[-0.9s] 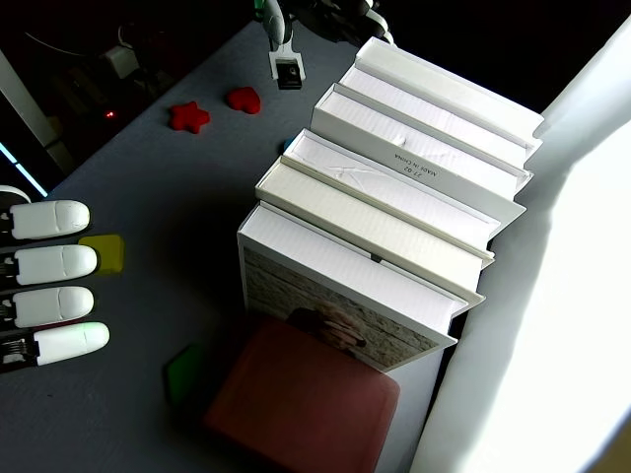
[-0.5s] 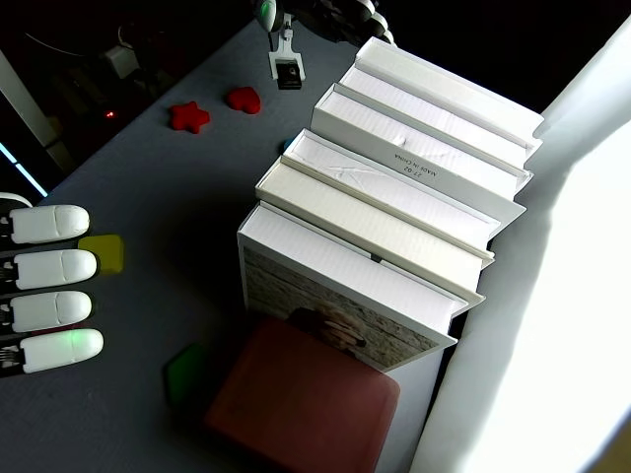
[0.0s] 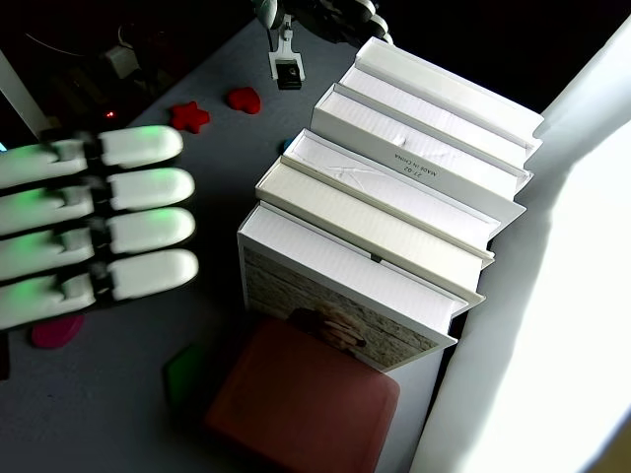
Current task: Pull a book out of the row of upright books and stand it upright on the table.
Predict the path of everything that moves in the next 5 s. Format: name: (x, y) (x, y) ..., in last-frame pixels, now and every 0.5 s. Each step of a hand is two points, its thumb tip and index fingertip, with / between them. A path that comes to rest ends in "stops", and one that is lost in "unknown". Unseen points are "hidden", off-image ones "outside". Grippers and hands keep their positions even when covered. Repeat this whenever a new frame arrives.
white book with dark cover: (377, 217) (377, 217) (377, 217) (341, 204) (309, 190) (294, 181) (279, 171) (277, 170) (277, 170) (272, 167) (235, 147)
left robot hand: (87, 179)/(181, 141) (177, 163)/(305, 114) (204, 171)/(307, 146) (147, 147)/(261, 139) (100, 127)/(217, 108) (98, 124)/(194, 56) (96, 121)/(172, 5) (143, 170)/(260, 11) (172, 159)/(277, 11) (184, 160)/(248, 78) (152, 139)/(204, 68)

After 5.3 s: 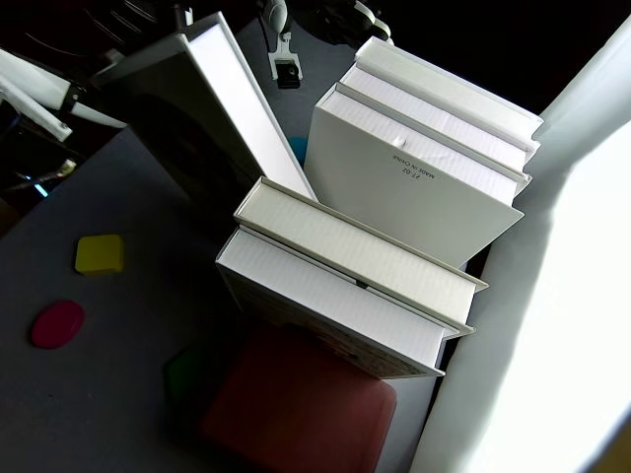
white book with dark cover: (209, 133) (174, 125) (139, 116) (145, 118) (175, 124) (195, 131) (210, 144) (228, 162) (228, 147) stops
left robot hand: (126, 122)/(175, 47) (83, 99)/(127, 31) (40, 77)/(79, 15) (57, 76)/(92, 26) (103, 80)/(138, 39) (129, 81)/(167, 45) (150, 94)/(195, 56) (181, 116)/(251, 57) (155, 85)/(265, 6) (112, 91)/(226, 12) (57, 138)/(165, 62)
right robot hand: (278, 32)/(390, 45) (279, 32)/(393, 49) (281, 33)/(395, 52) (282, 37)/(396, 54) (280, 39)/(392, 53) (285, 46)/(393, 52) (295, 55)/(398, 53) (296, 55)/(398, 54) (293, 53)/(396, 54) (288, 44)/(395, 52) (279, 17)/(392, 49)

